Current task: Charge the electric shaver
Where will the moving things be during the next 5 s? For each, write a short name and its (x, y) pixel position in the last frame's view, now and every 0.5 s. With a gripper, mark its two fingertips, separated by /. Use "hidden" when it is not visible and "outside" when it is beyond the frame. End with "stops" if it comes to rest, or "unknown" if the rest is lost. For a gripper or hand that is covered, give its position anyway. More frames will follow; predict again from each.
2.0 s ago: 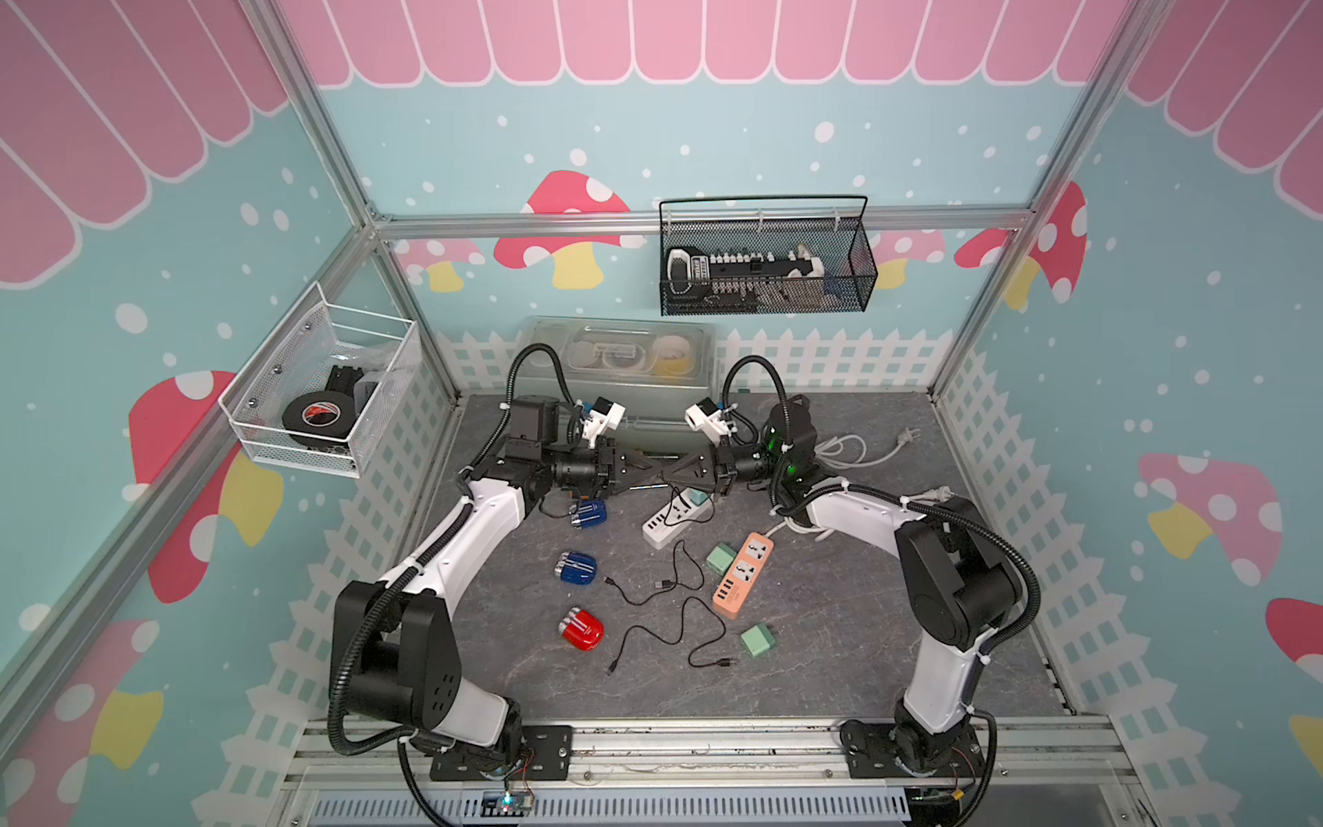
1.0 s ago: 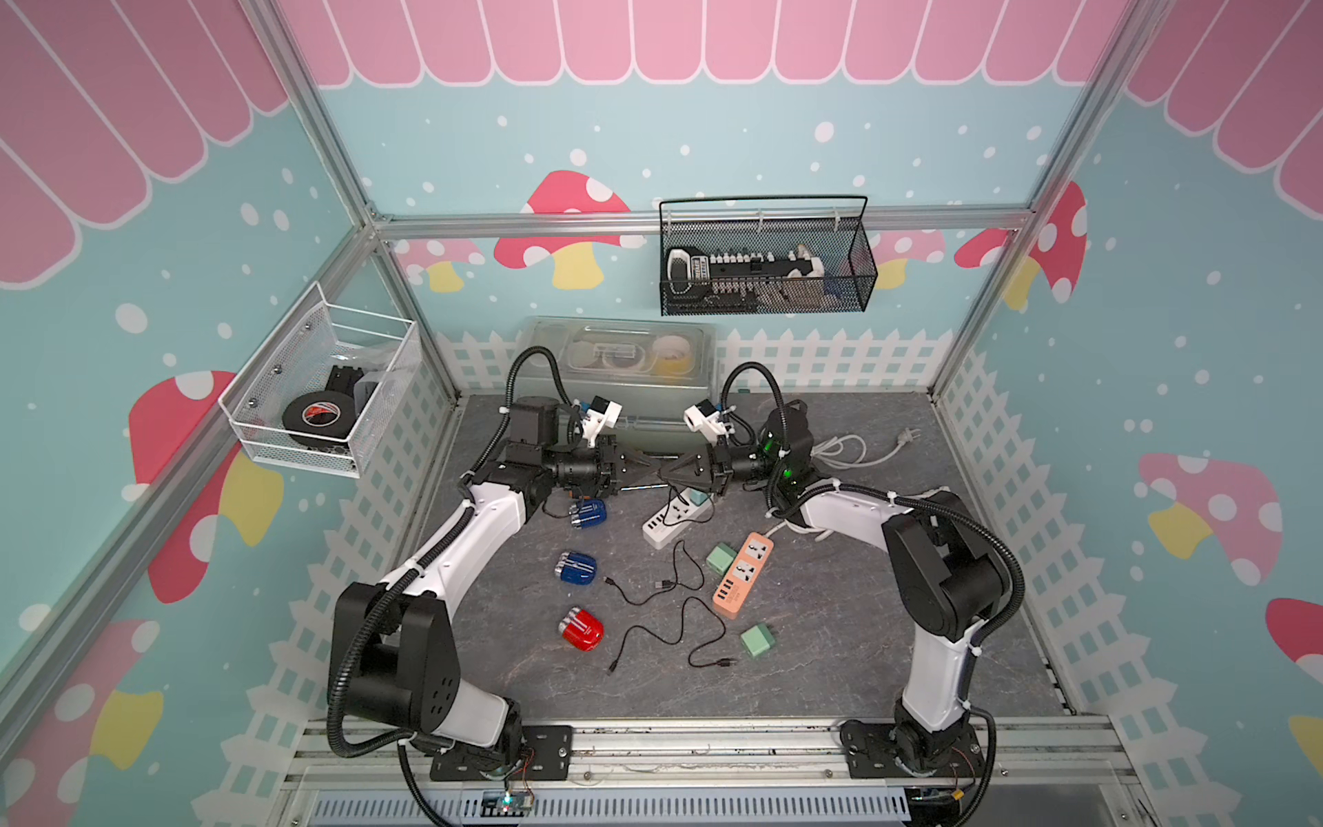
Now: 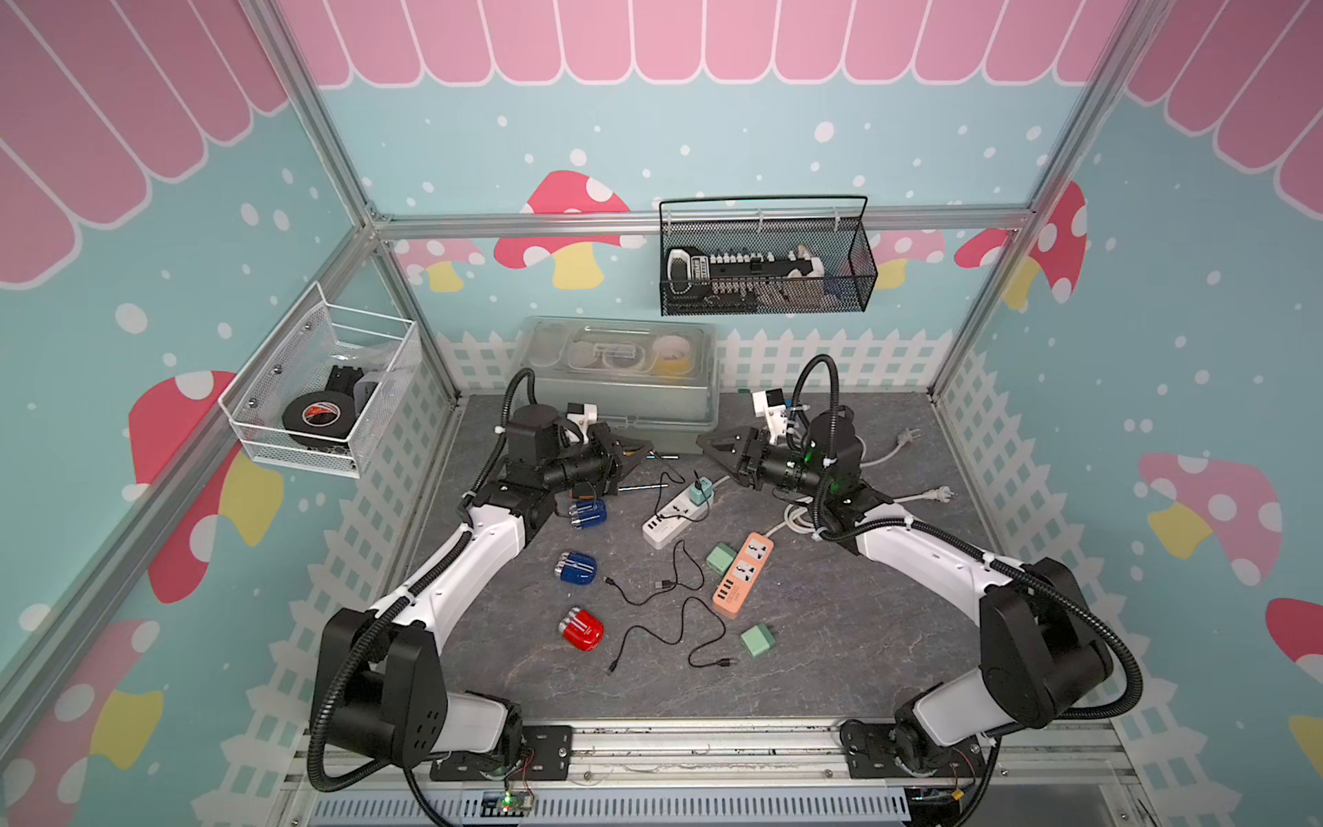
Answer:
robot's right gripper: (699, 439)/(704, 450) (675, 432)/(677, 445) (667, 436)/(665, 448) (662, 446)/(662, 453) (661, 450)/(661, 451) (660, 451)/(660, 451) (660, 452)/(660, 453) (660, 451)/(660, 452) (703, 439)/(707, 449) (655, 455)/(661, 472) (651, 430)/(652, 441)

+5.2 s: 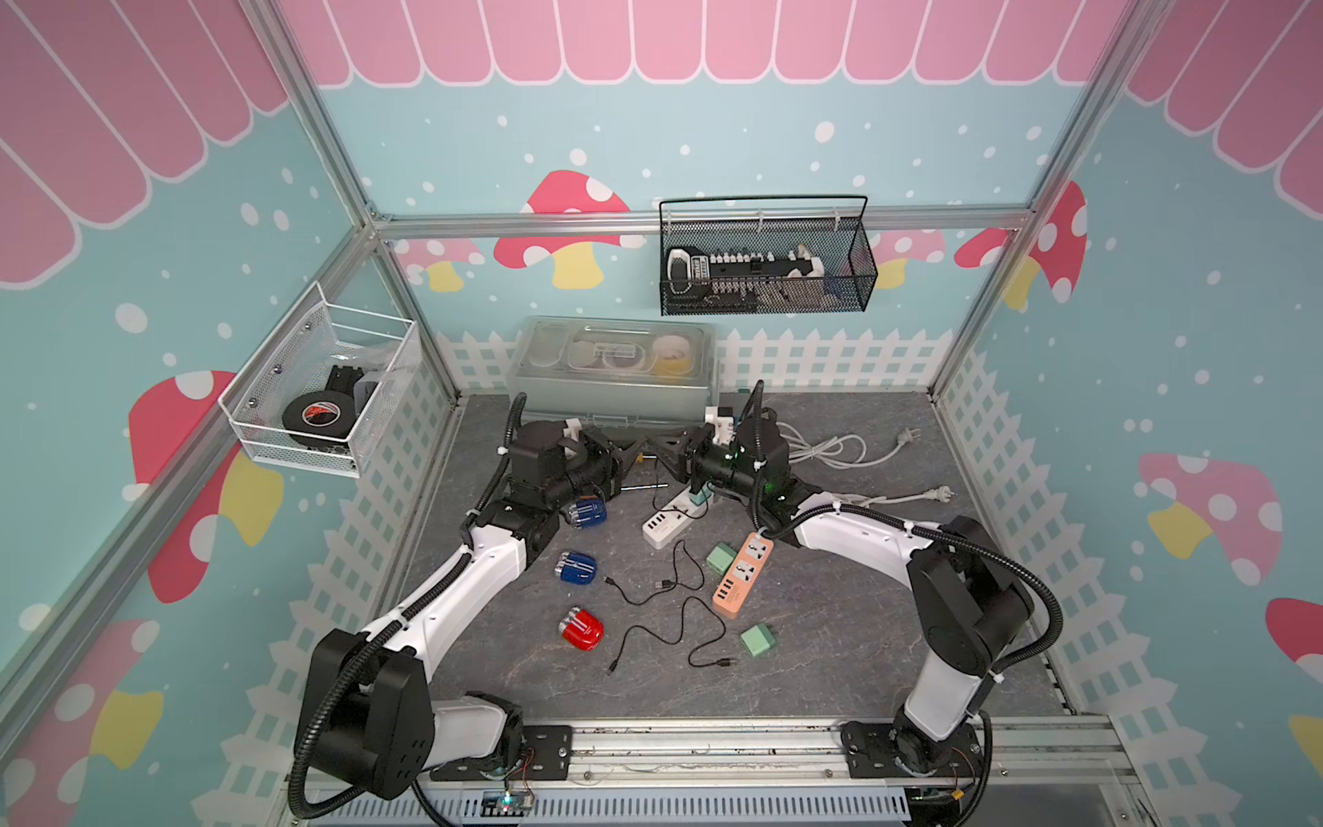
robot's left gripper: (643, 441)/(643, 441) (642, 442)/(642, 442) (643, 442)/(643, 432) (648, 442)/(648, 436) (650, 439)/(650, 439) (653, 439)/(653, 438) (652, 444)/(652, 444) (653, 446)/(653, 446) (640, 457)/(644, 437) (598, 513)/(603, 491) (585, 540)/(588, 510)
robot's right gripper: (649, 434)/(650, 444) (649, 436)/(649, 436) (652, 435)/(652, 435) (653, 433)/(653, 433) (653, 440)/(653, 440) (657, 436)/(658, 451) (656, 446)/(656, 452) (656, 450)/(656, 452) (660, 455)/(660, 455) (665, 473)/(665, 473) (667, 483)/(667, 483)

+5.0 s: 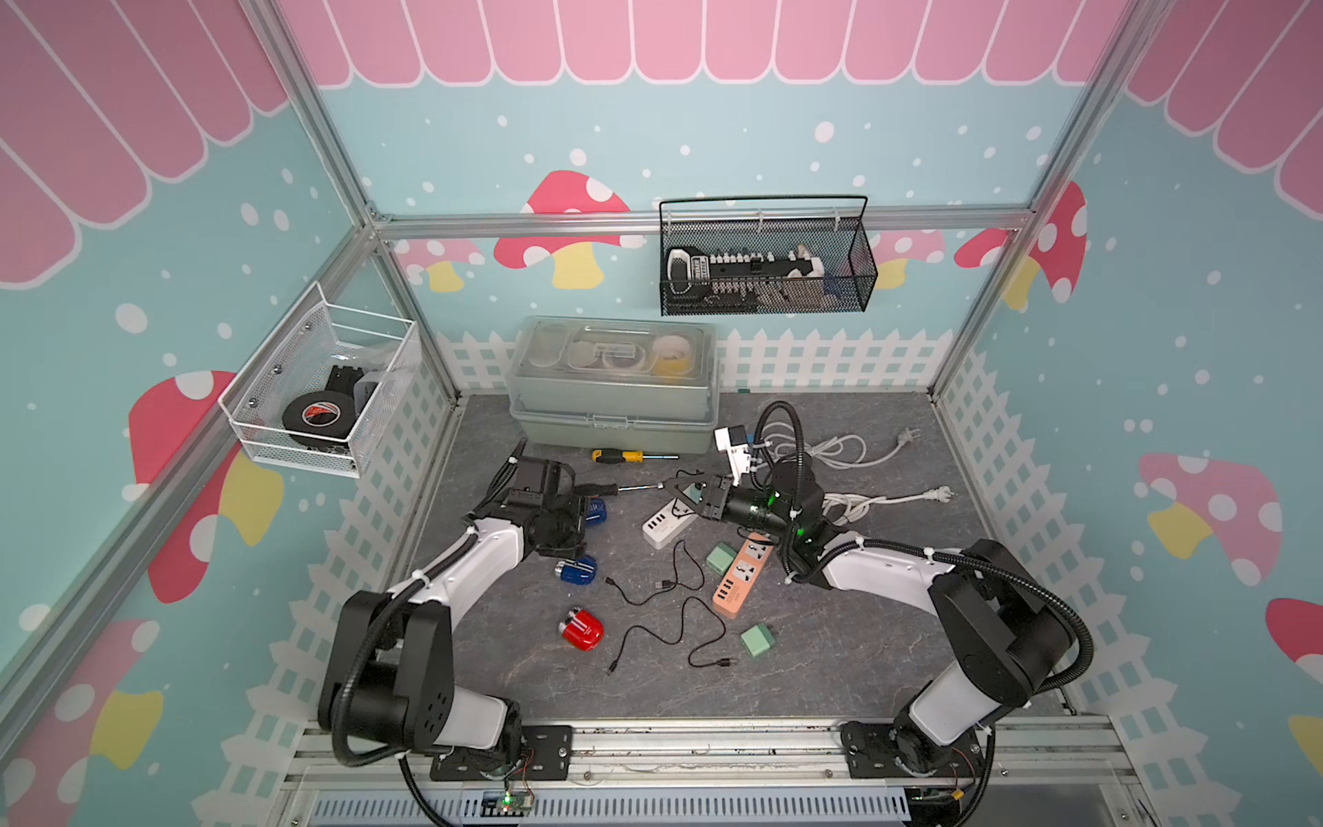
blue electric shaver: (589, 513) (589, 513) (589, 513) (587, 511) (586, 515) (585, 517) (585, 517) (583, 519) (600, 486) (619, 471) (621, 468)
robot's left gripper: (586, 540)/(588, 510) (592, 523)/(591, 495) (587, 526)/(586, 496) (585, 518)/(584, 498) (583, 529)/(586, 499) (581, 529)/(586, 499) (580, 536)/(586, 508) (580, 533)/(585, 511) (599, 500)/(602, 474) (623, 485)/(622, 457) (627, 484)/(626, 455)
robot's right gripper: (667, 483)/(667, 483) (669, 483)/(669, 483) (671, 479)/(672, 479) (671, 479)/(672, 479) (671, 480)/(671, 480) (671, 480)/(671, 480) (672, 481)/(672, 481) (673, 483)/(673, 483) (679, 469)/(679, 469) (664, 466)/(664, 466) (654, 459)/(654, 459)

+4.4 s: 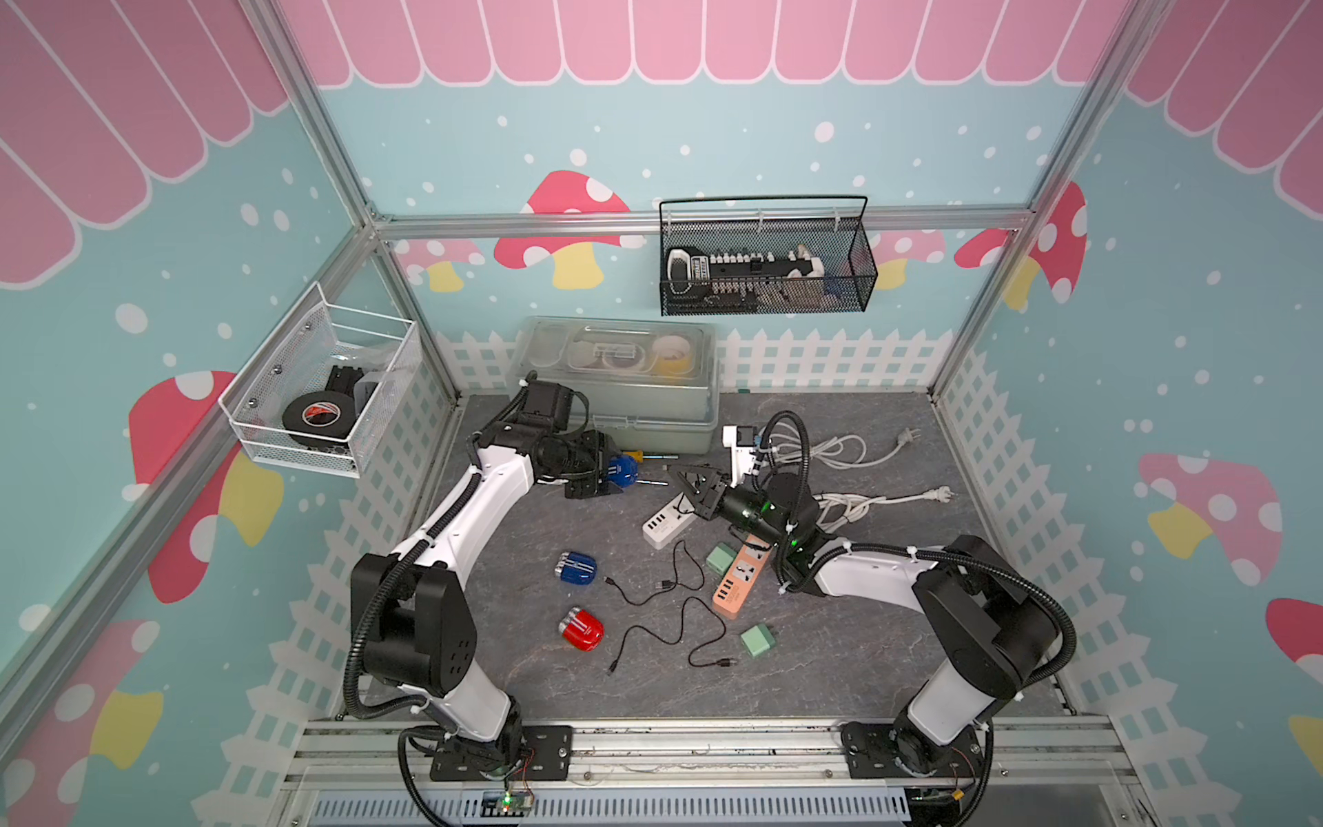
robot's right gripper: (672, 467)/(672, 467) (655, 460)/(656, 460) stops

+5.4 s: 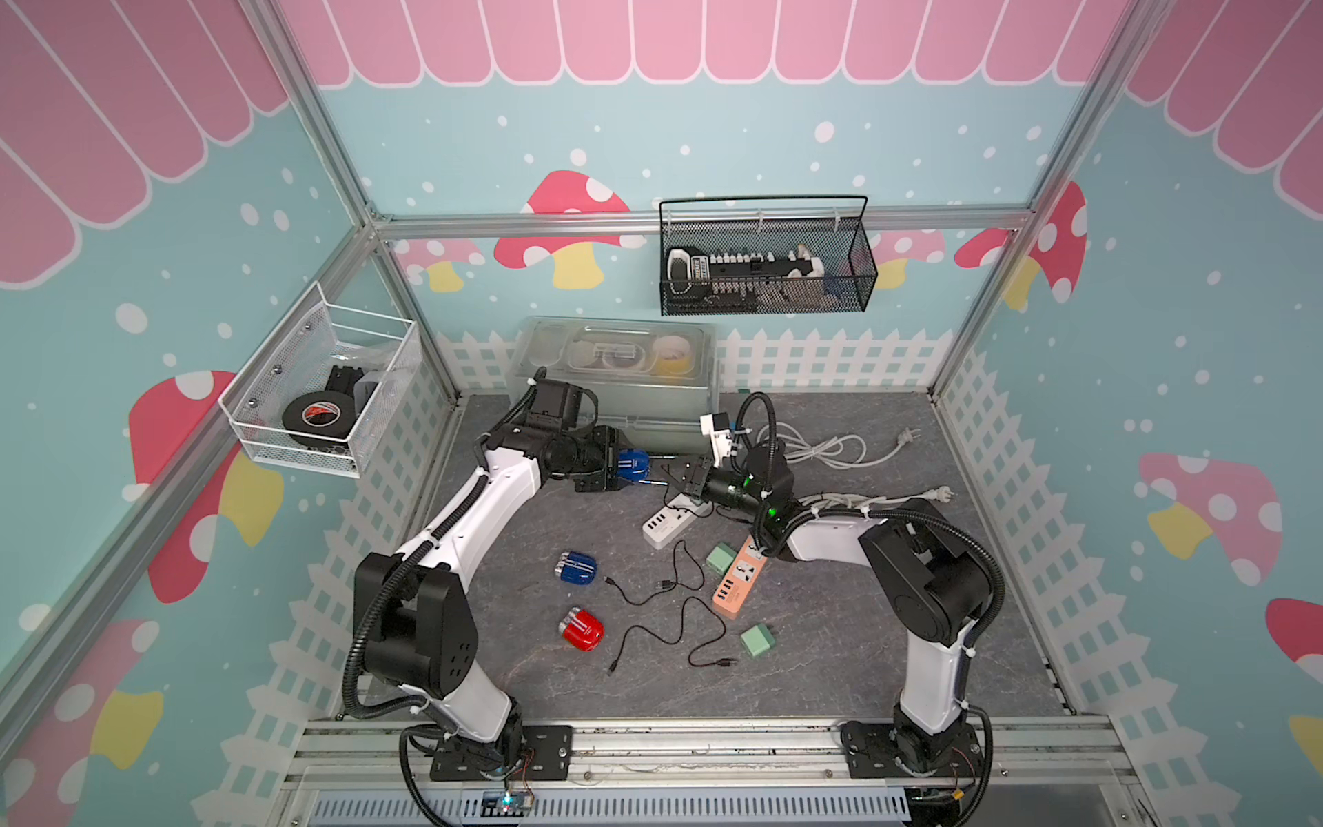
blue electric shaver: (631, 465) (632, 469) (631, 465) (629, 461) (611, 463) (588, 485) (575, 511) stops
black charging cable: (676, 490) (678, 492) (677, 489) (675, 487) (666, 485) (654, 490) (643, 498) stops
robot's left gripper: (633, 479)/(634, 451) (635, 484)/(636, 455) (636, 480)/(637, 451) (635, 471)/(634, 443) (622, 473)/(621, 445) (574, 497)/(577, 472) (572, 525)/(579, 502) (569, 529)/(581, 497) (557, 526)/(575, 491) (547, 555)/(568, 517) (548, 586)/(572, 548)
robot's right gripper: (653, 464)/(653, 464) (656, 471)/(656, 471) (655, 467)/(655, 467) (649, 458)/(649, 458) (654, 482)/(663, 488) (725, 491)/(740, 495) (728, 505)/(746, 509) (722, 545)/(741, 539) (672, 586)/(683, 566) (685, 598)/(693, 576) (674, 588)/(678, 578)

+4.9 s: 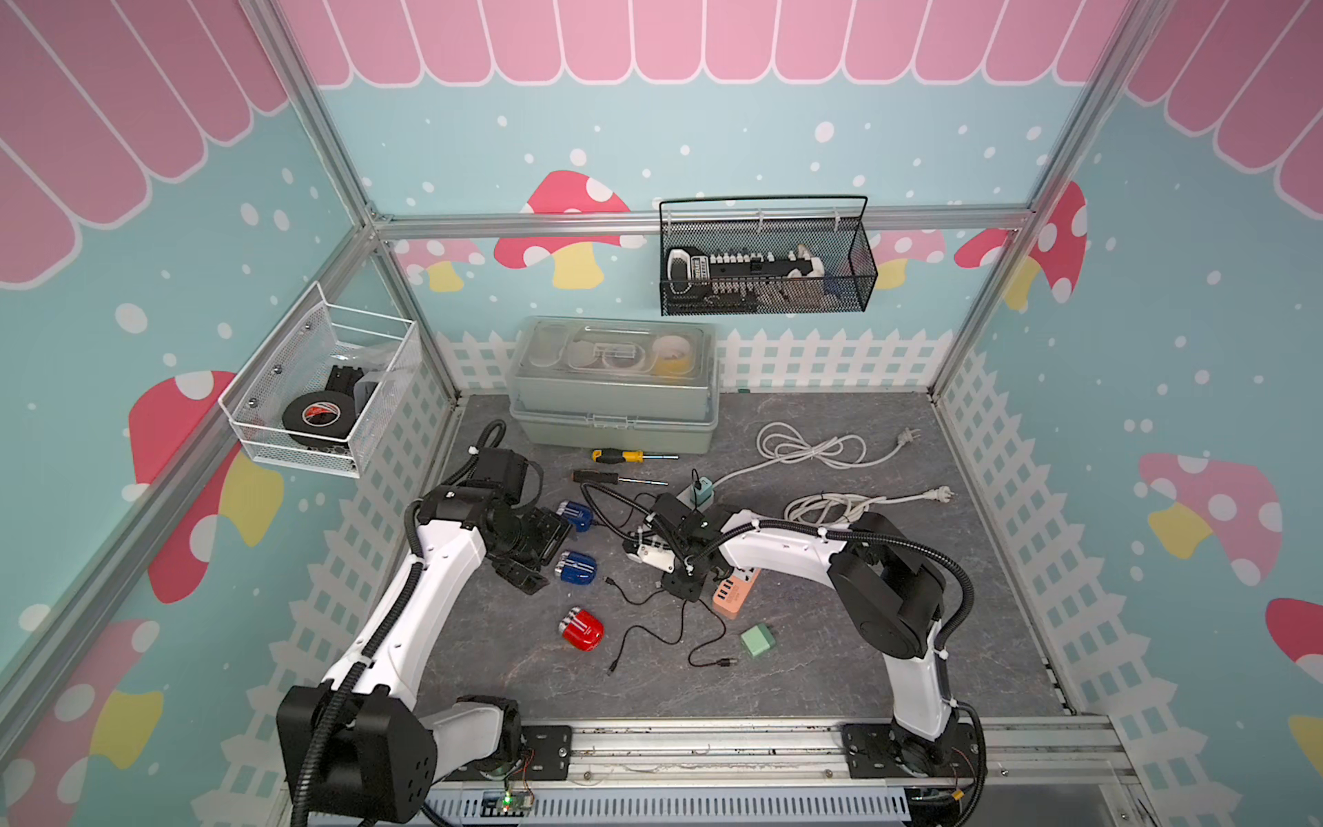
robot's left gripper: (549, 578)/(573, 540) (549, 600)/(574, 563) (620, 576)/(640, 549) (650, 551)/(661, 537) (660, 547)/(665, 540) (666, 539)/(666, 538) stops
robot's right gripper: (674, 588)/(678, 576) (676, 588)/(676, 588) (675, 565)/(676, 564) (675, 563)/(676, 563) (678, 555)/(678, 555) (677, 557)/(682, 553) (675, 548)/(689, 532) (670, 538)/(683, 521) stops

